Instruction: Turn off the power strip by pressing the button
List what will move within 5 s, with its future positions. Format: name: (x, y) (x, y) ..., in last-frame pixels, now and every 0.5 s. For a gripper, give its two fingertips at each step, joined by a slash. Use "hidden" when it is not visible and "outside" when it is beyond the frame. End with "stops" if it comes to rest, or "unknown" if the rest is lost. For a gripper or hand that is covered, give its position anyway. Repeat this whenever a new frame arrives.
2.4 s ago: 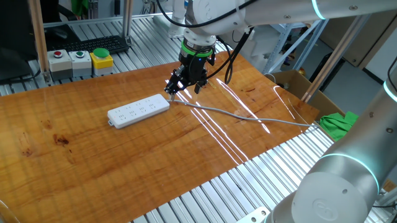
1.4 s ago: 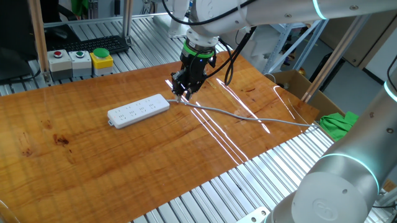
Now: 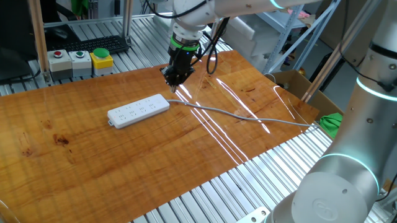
gripper: (172, 92)/(172, 92) (170, 91)/(170, 91) (168, 90)/(168, 90) (165, 90)/(165, 90) (163, 93)/(163, 93) (162, 96)/(162, 96) stops

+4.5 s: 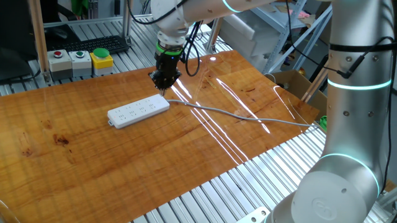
gripper: (162, 96)/(162, 96) (161, 97)/(162, 97) (161, 99)/(166, 97) (160, 100)/(168, 98) (161, 102)/(169, 100) stops

